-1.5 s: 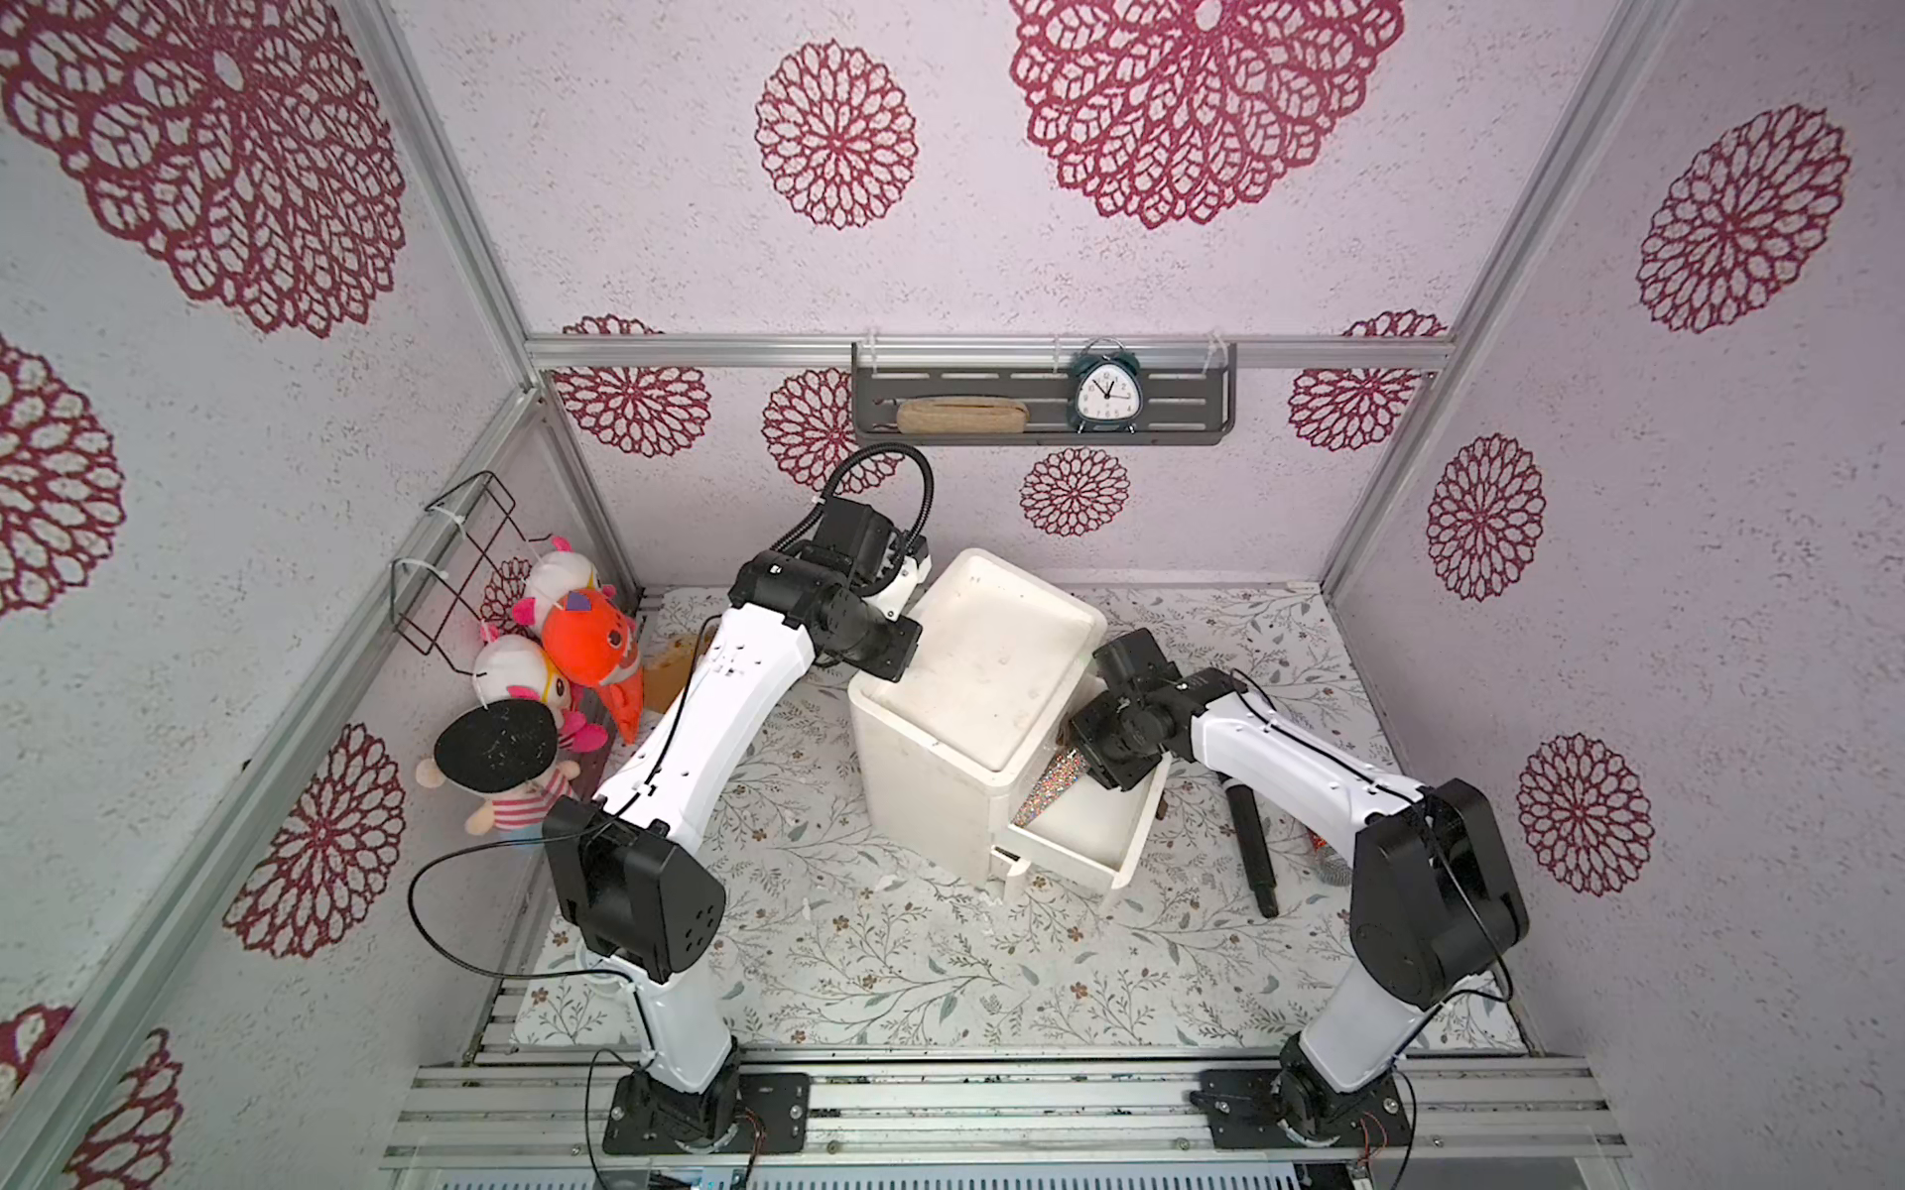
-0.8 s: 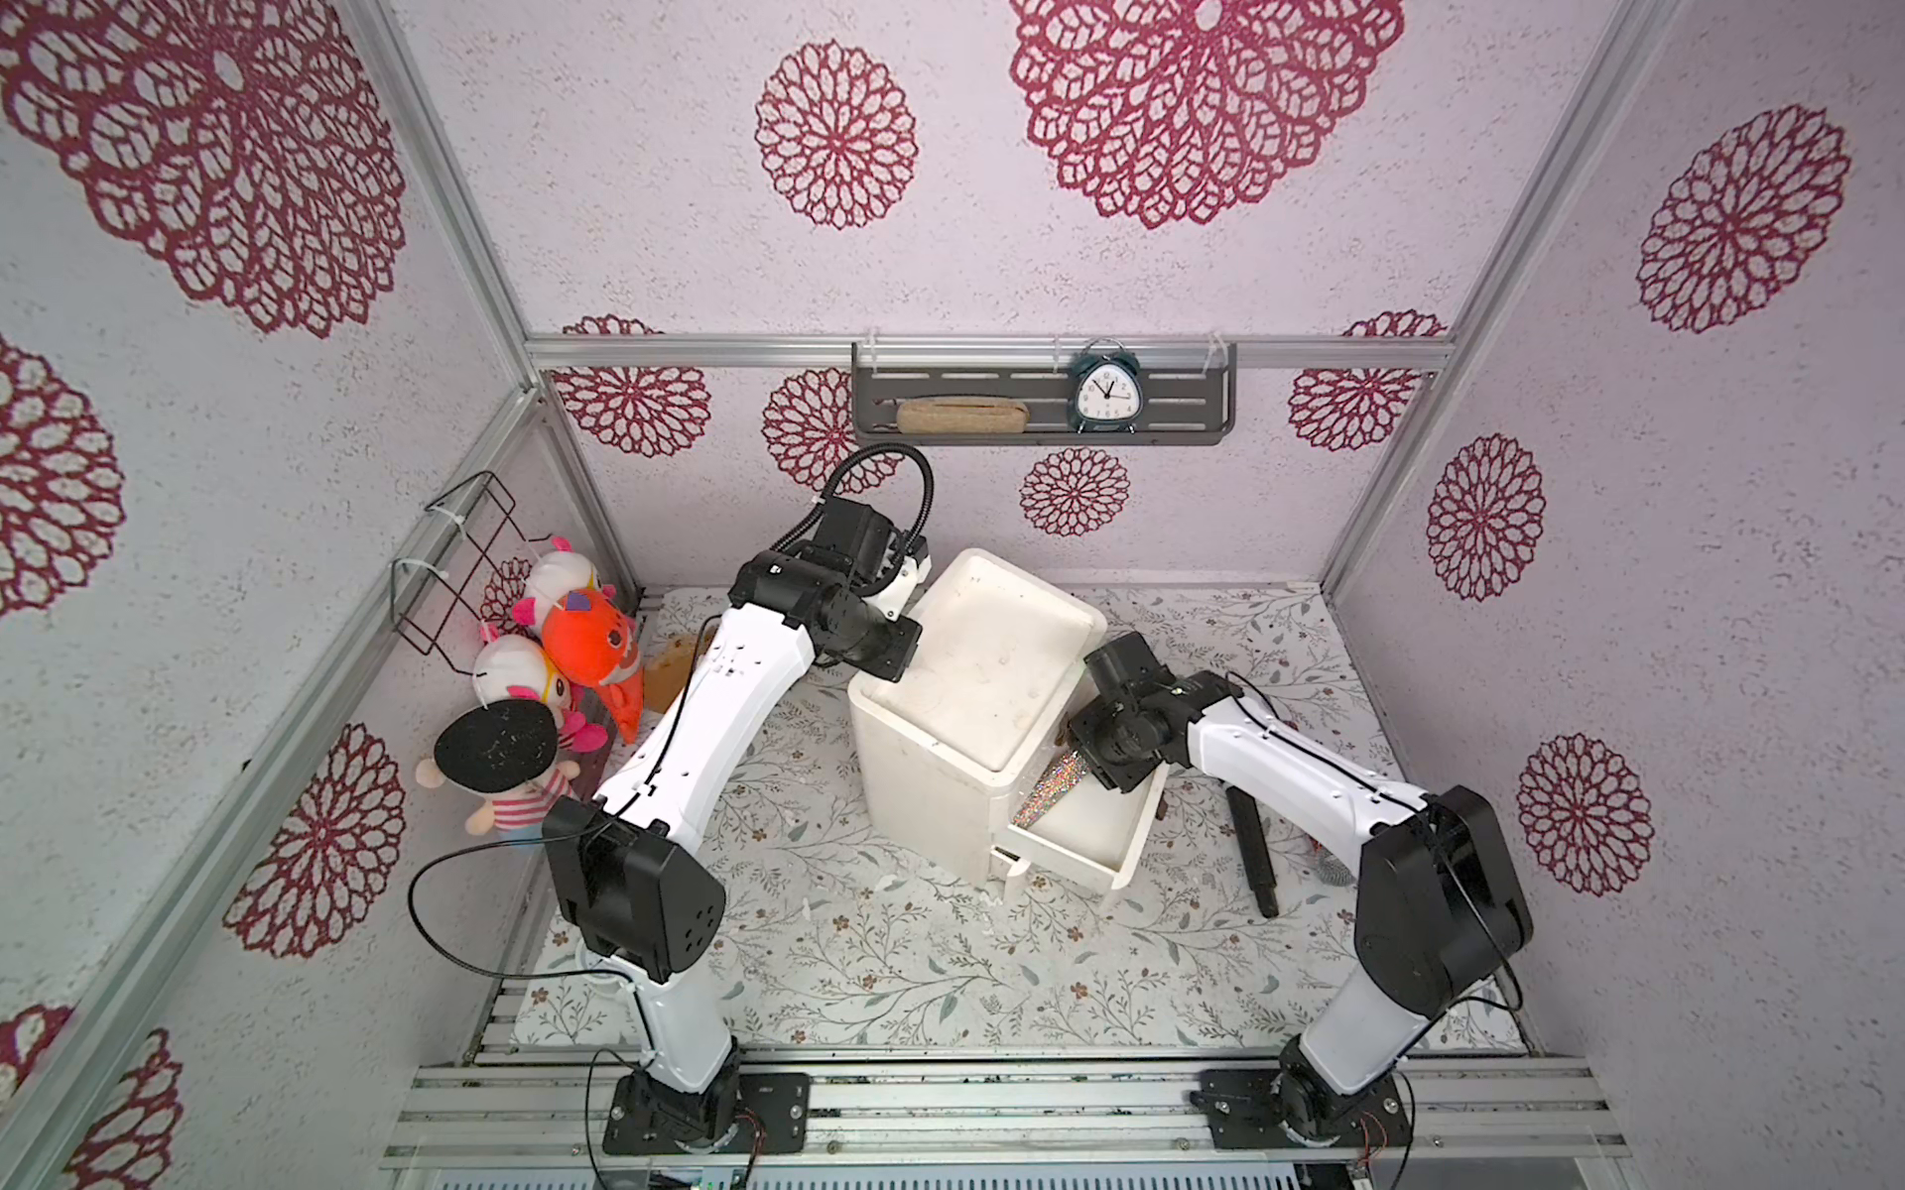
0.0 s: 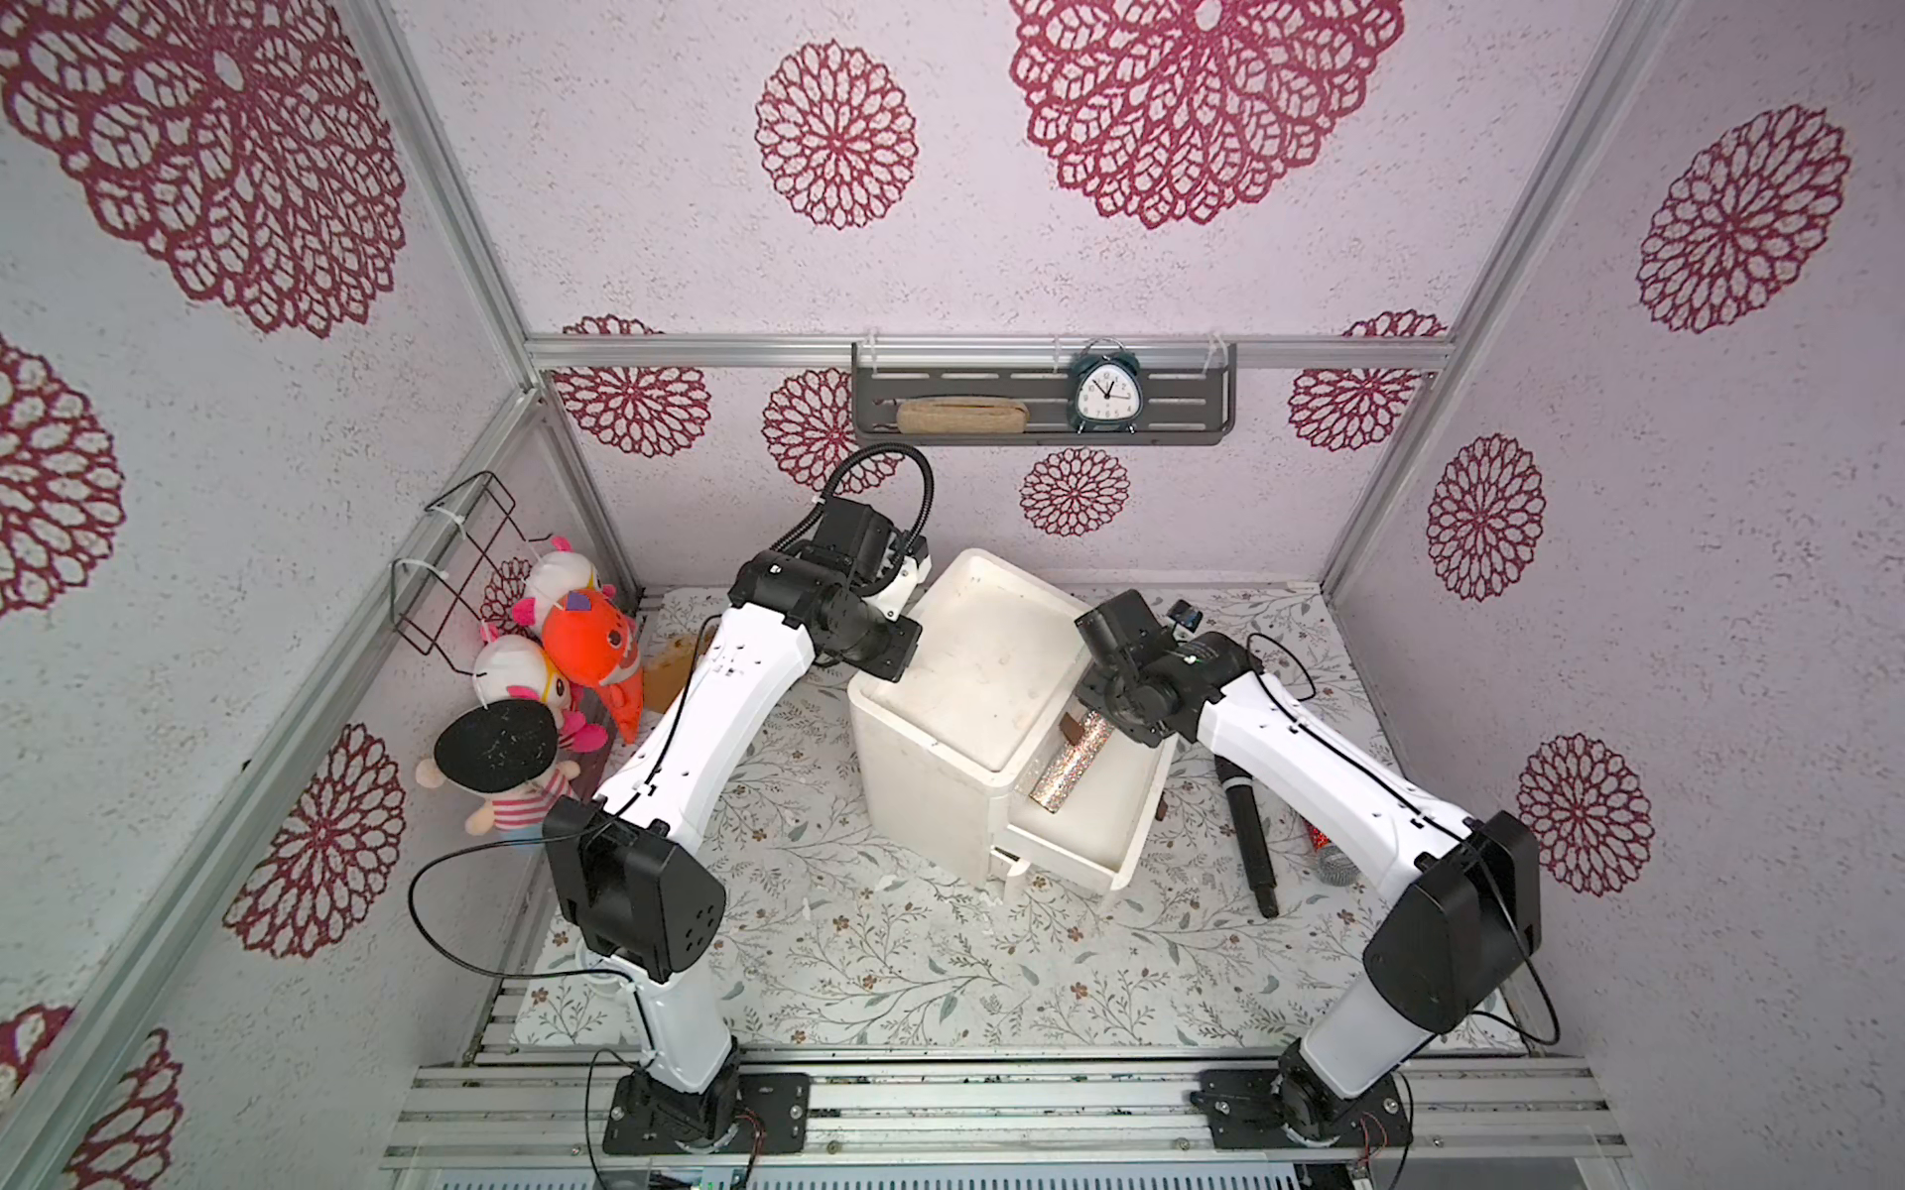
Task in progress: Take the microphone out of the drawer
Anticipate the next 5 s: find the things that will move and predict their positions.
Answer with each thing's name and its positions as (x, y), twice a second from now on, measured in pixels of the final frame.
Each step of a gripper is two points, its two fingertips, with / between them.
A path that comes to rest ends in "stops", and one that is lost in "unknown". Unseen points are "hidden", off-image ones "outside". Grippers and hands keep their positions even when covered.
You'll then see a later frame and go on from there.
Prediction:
glittery rose-gold microphone: (1081, 741) (1155, 701) (1229, 662) (1289, 642) (1291, 698) (1289, 750) (1285, 781) (1284, 791) (1283, 801) (1280, 818) (1280, 821)
black microphone: (1244, 827) (1244, 827) (1244, 827) (1244, 827) (1244, 827) (1244, 827) (1244, 827) (1244, 827) (1244, 827) (1223, 827) (1194, 833)
robot's right gripper: (1102, 688)/(1128, 706) (1131, 640)/(1161, 653) (1251, 575)/(1282, 590) (1273, 613)/(1304, 624) (1275, 674)/(1308, 677) (1269, 717)/(1301, 714) (1259, 759)/(1288, 755) (1262, 766)/(1291, 763) (1259, 774)/(1289, 771) (1257, 793)/(1286, 790) (1257, 793)/(1286, 790)

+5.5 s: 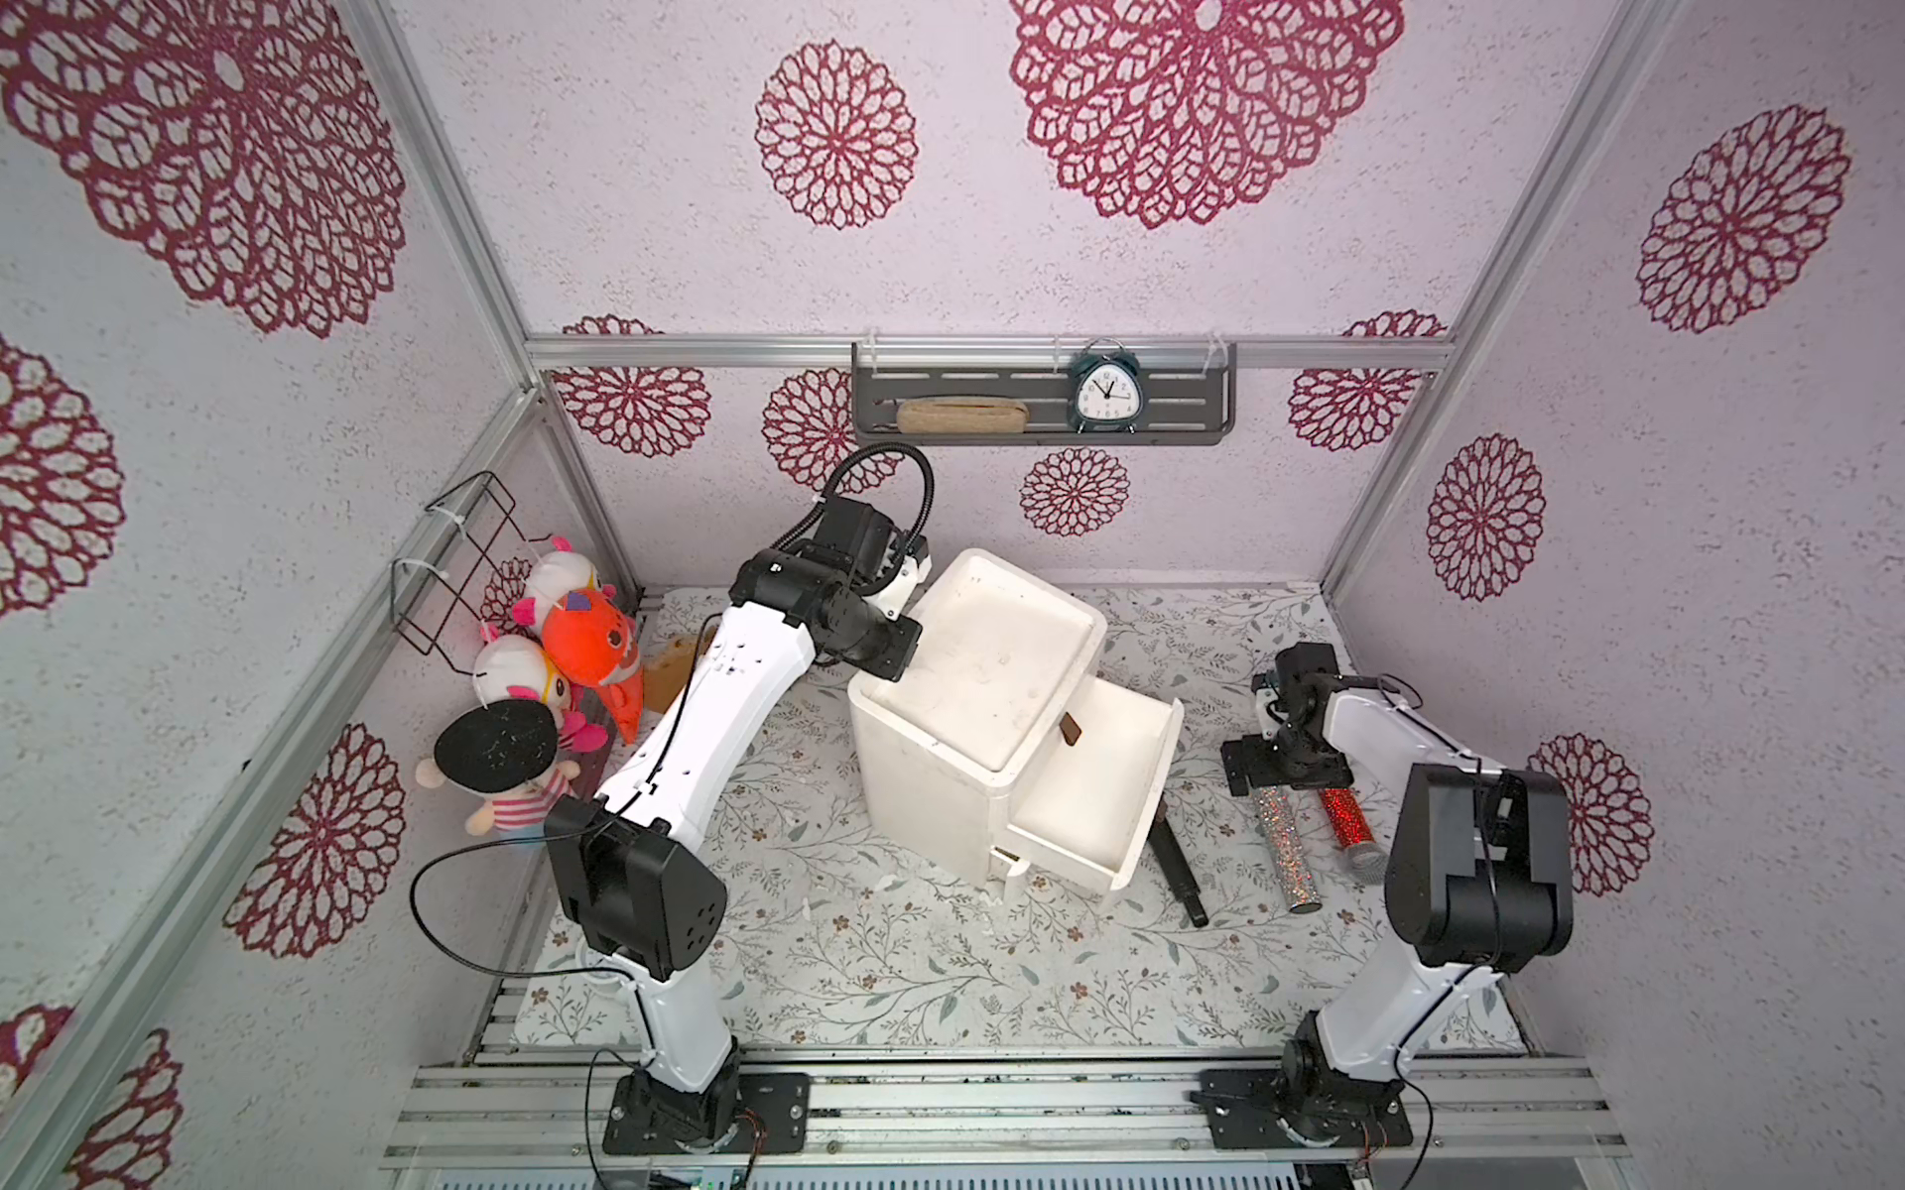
red glitter microphone: (1339, 803) (1384, 800) (1405, 785) (1414, 785) (1416, 788) (1417, 788) (1417, 788) (1417, 792) (1417, 796) (1412, 797) (1399, 804)
robot's right gripper: (1235, 786)/(1309, 781) (1256, 747)/(1335, 751) (1360, 791)/(1437, 825) (1317, 795)/(1394, 821) (1350, 735)/(1427, 763) (1355, 737)/(1432, 762) (1367, 764)/(1444, 788) (1369, 764)/(1435, 784) (1347, 769)/(1417, 788) (1362, 751)/(1438, 773) (1366, 778)/(1424, 794)

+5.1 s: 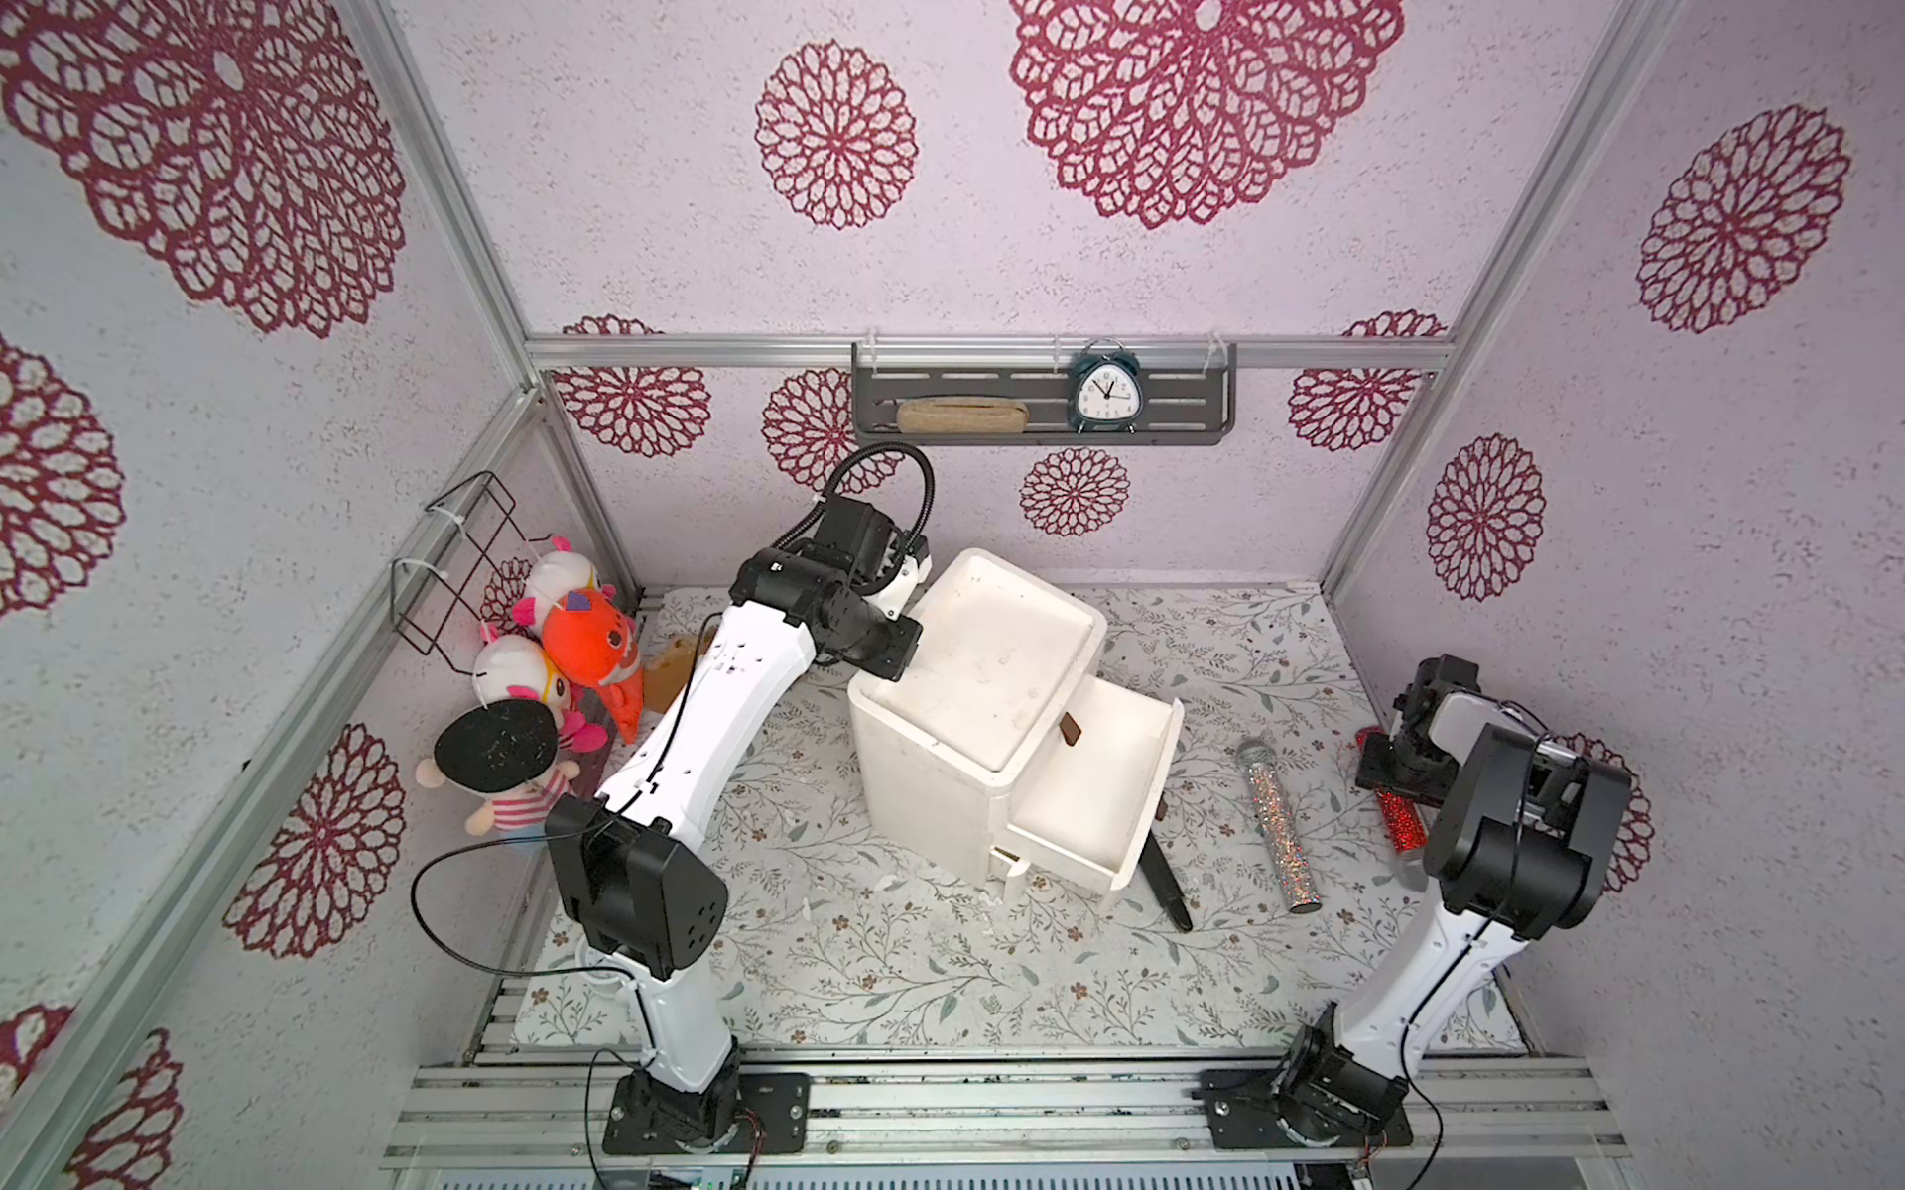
glittery rose-gold microphone: (1277, 824) (1276, 825) (1266, 827) (1239, 827) stops
red glitter microphone: (1396, 806) (1350, 815) (1318, 814) (1300, 810) stops
white drawer with brown handle: (1086, 779) (1086, 779) (1086, 779) (1086, 779) (1086, 779) (1079, 775) (1054, 762) (1051, 759) (1015, 744) (973, 729) (973, 729)
robot's right gripper: (1368, 784)/(1414, 797) (1336, 801)/(1366, 808) (1300, 794)/(1332, 802) (1297, 716)/(1371, 743) (1211, 727)/(1275, 754) (1161, 781)/(1235, 796) (1124, 765)/(1197, 785) (1116, 797)/(1190, 817) (1072, 809)/(1146, 818) (1027, 779)/(1097, 787) (1033, 778)/(1085, 793)

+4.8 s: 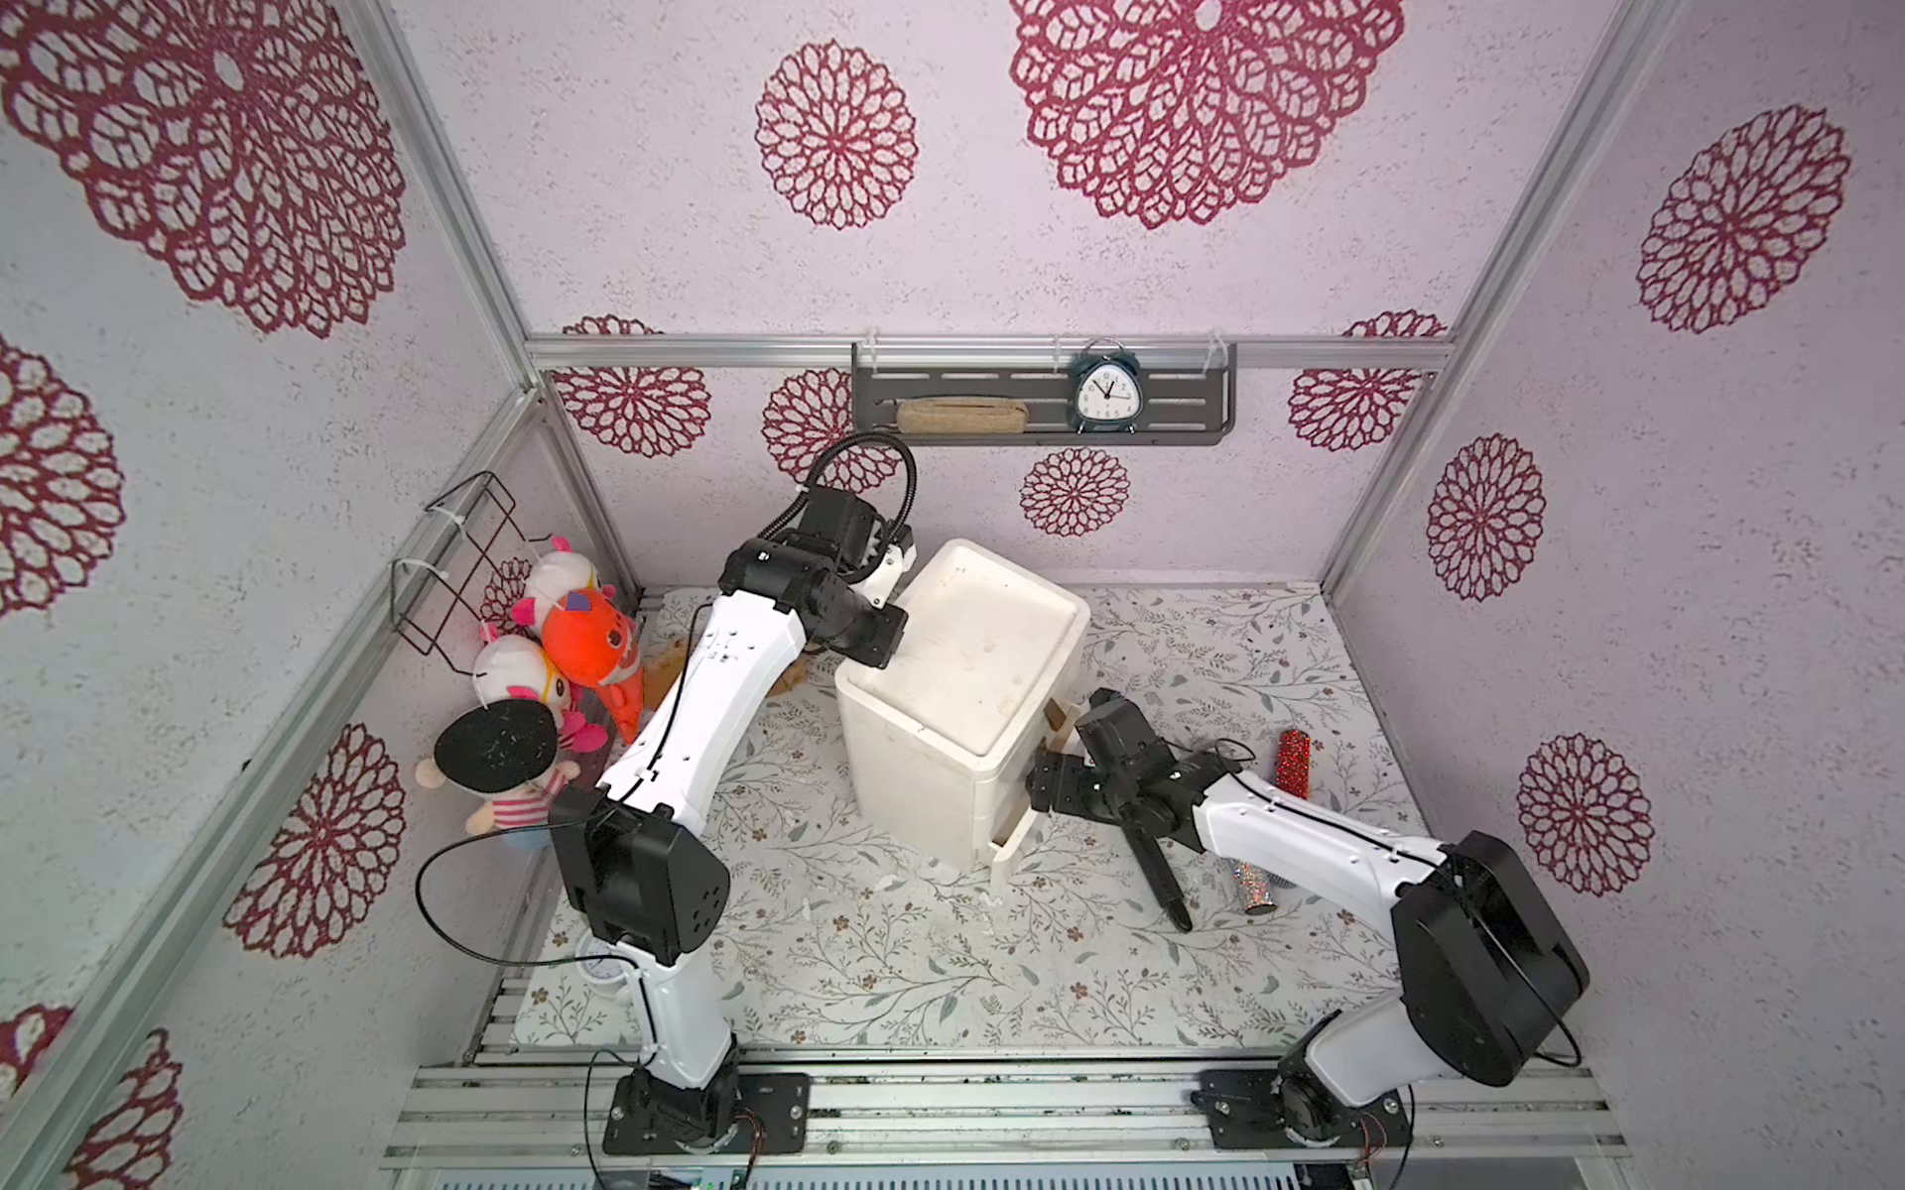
black microphone: (1149, 848) (1149, 848) (1149, 848) (1158, 846) (1186, 839) (1211, 833) stops
orange microphone: hidden hidden hidden (1027, 771) (1041, 775) (1059, 780) stops
white drawer with brown handle: (982, 771) (982, 771) (991, 772) (1020, 782) (1054, 794) (1078, 802) stops
robot's right gripper: (1029, 782)/(1090, 794) (1039, 788)/(1084, 806) (1040, 788)/(1076, 803) (1073, 796)/(1109, 809) (1120, 810)/(1158, 823) (1146, 821)/(1185, 834) (1148, 787)/(1199, 803) (1090, 764)/(1136, 780) (1071, 762)/(1111, 783) (1064, 765)/(1100, 790) (1061, 765)/(1093, 791)

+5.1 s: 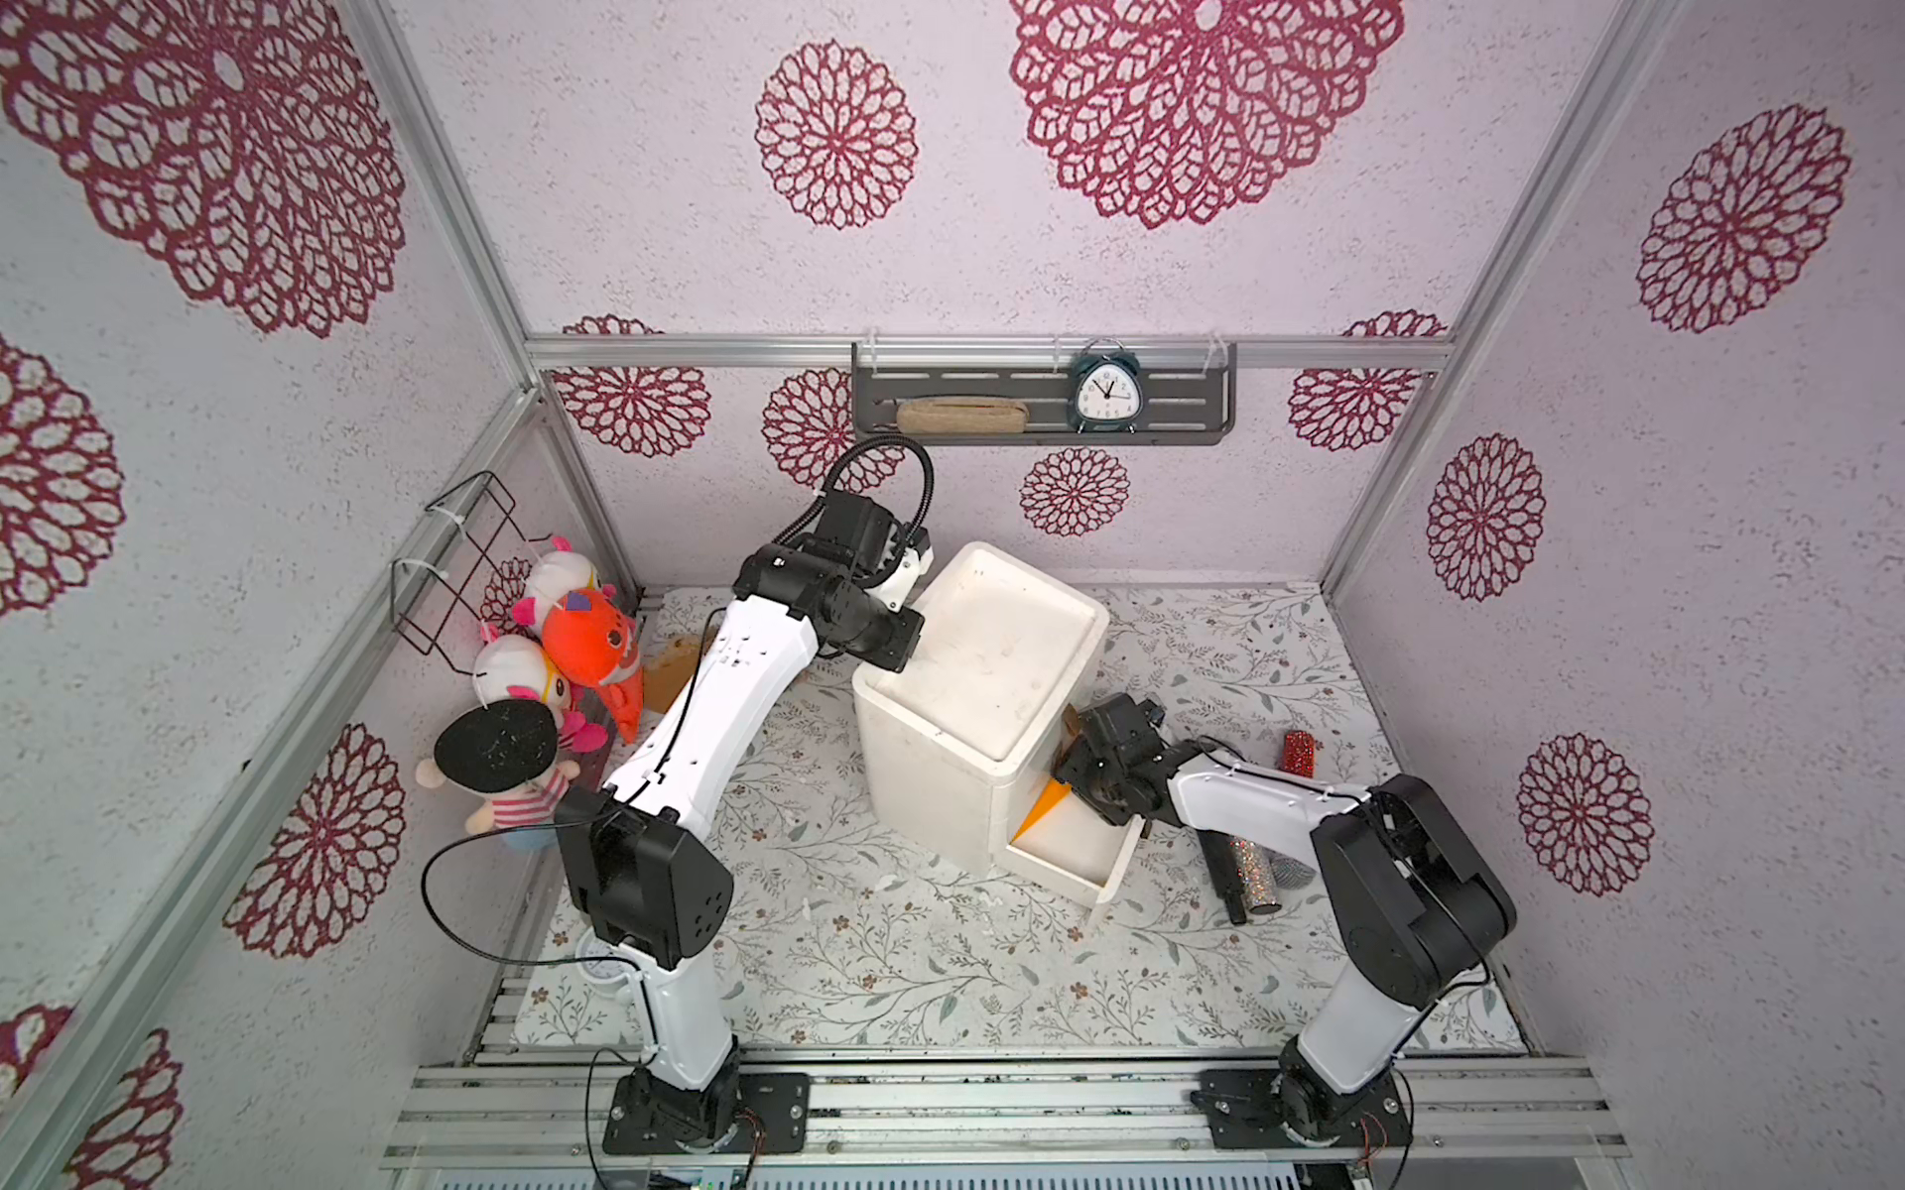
orange microphone: (1063, 785) (1066, 788) (1070, 797) (1081, 785) (1101, 768) (1145, 772) (1188, 775) (1198, 794) (1190, 810) stops
robot's right gripper: (1061, 765)/(1093, 792) (1062, 768)/(1095, 803) (1069, 781)/(1094, 806) (1080, 776)/(1099, 796) (1106, 732)/(1126, 750) (1190, 681)/(1213, 697) (1206, 716)/(1232, 726) (1188, 774)/(1213, 781) stops

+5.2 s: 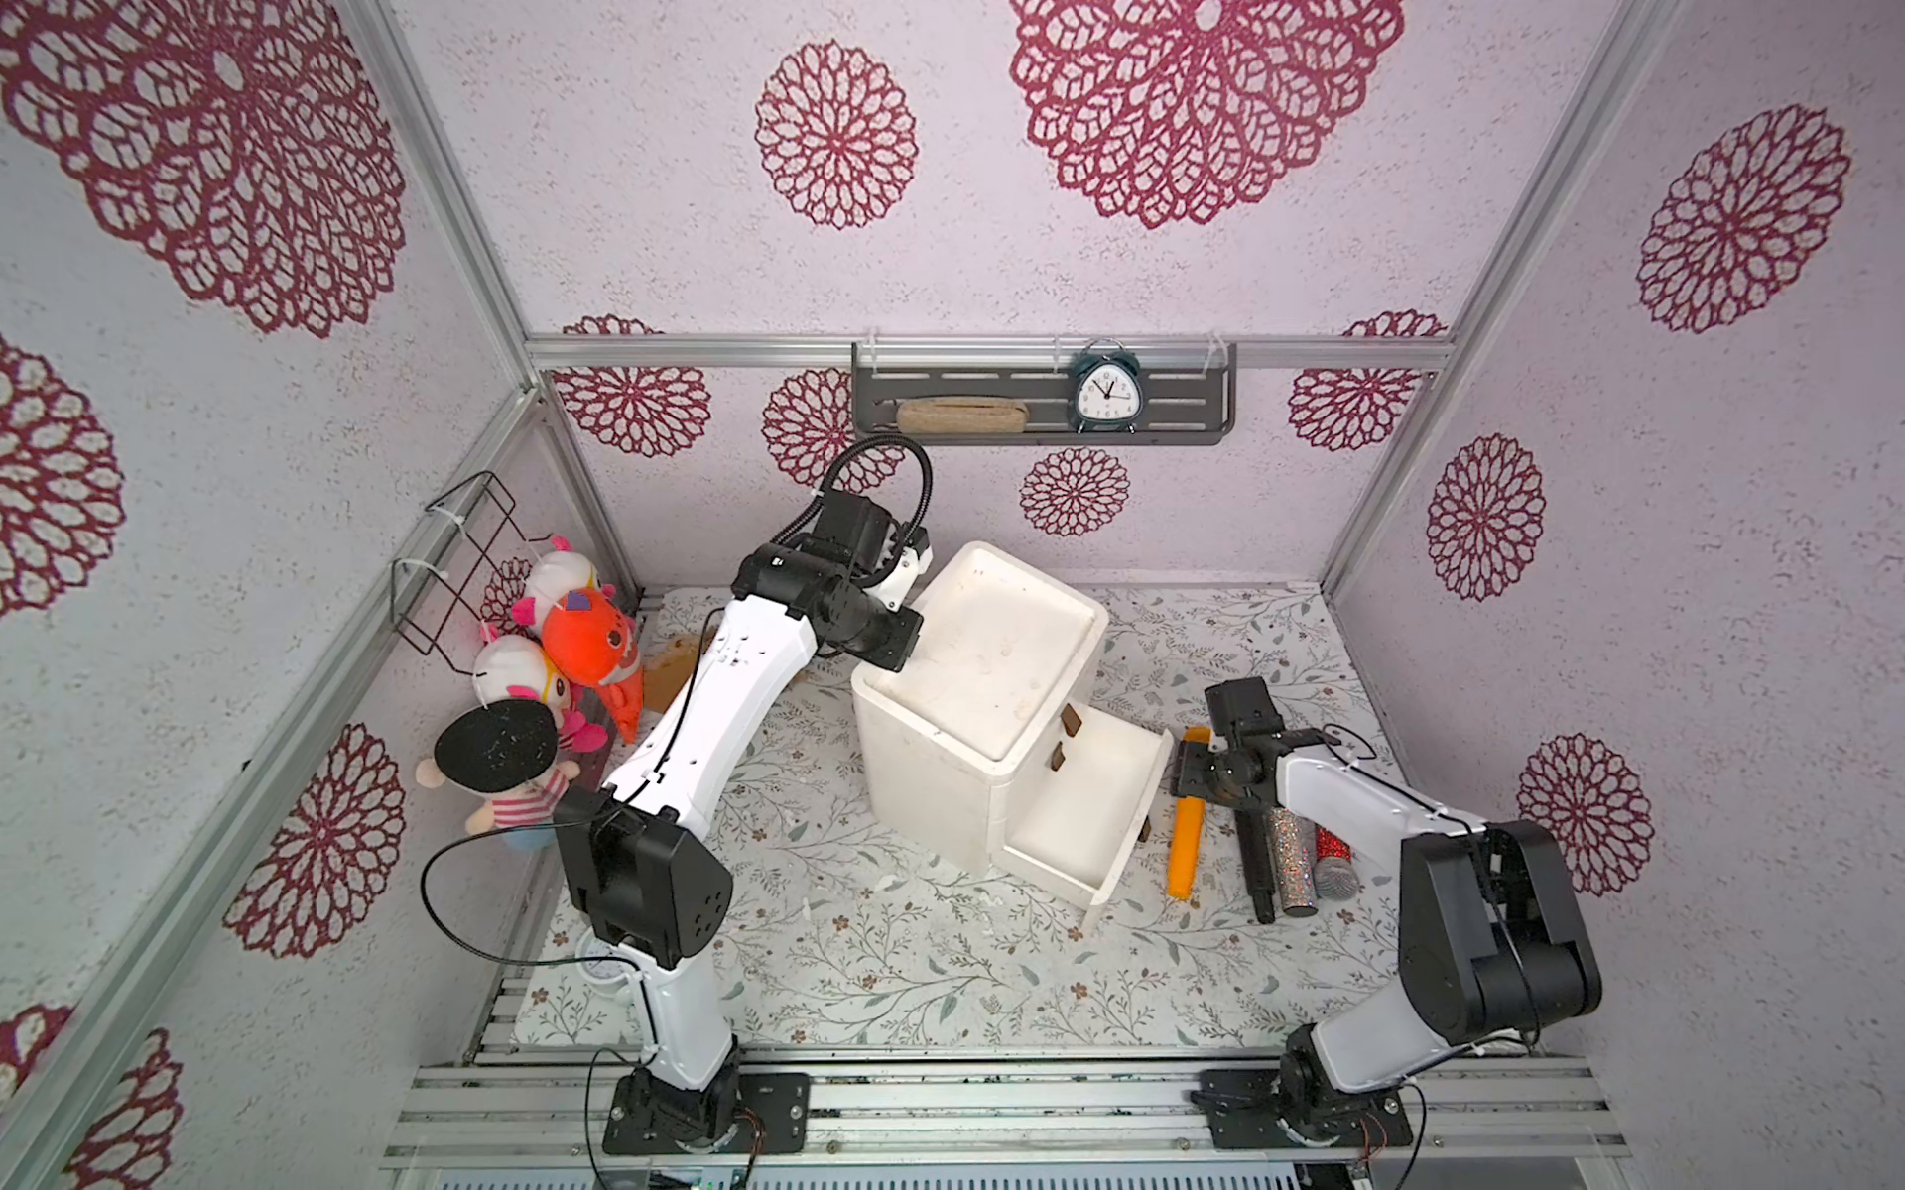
orange microphone: (1188, 812) (1176, 809) (1176, 809) (1176, 809) (1173, 810) (1148, 796) (1115, 769) (1115, 769) (1118, 773) (1149, 791) (1173, 800)
white drawer cabinet: (976, 708) (976, 708) (976, 708) (976, 708) (976, 708) (976, 708) (976, 708) (982, 710) (994, 716) (1023, 729) (1018, 729)
white drawer with brown handle: (988, 735) (988, 735) (988, 735) (988, 735) (988, 735) (988, 735) (988, 735) (993, 736) (1004, 740) (1029, 753) (1024, 753)
white drawer with brown handle: (1083, 806) (1083, 806) (1083, 806) (1083, 806) (1072, 801) (1026, 784) (979, 768) (984, 770) (995, 775) (1017, 788) (1015, 788)
robot's left gripper: (900, 646)/(911, 650) (900, 646)/(911, 650) (900, 646)/(911, 650) (900, 646)/(911, 650) (900, 646)/(911, 650) (901, 646)/(911, 650) (901, 646)/(911, 650) (901, 646)/(911, 650) (911, 647)/(921, 651) (945, 657)/(955, 662) (912, 639)/(947, 651)
robot's right gripper: (1179, 776)/(1231, 788) (1284, 771)/(1359, 809) (1267, 787)/(1343, 820) (1196, 795)/(1271, 817) (1147, 804)/(1218, 821) (1094, 790)/(1161, 804) (1058, 779)/(1123, 793) (1072, 772)/(1140, 786) (1186, 741)/(1259, 765) (1230, 743)/(1304, 769) (1236, 741)/(1313, 761)

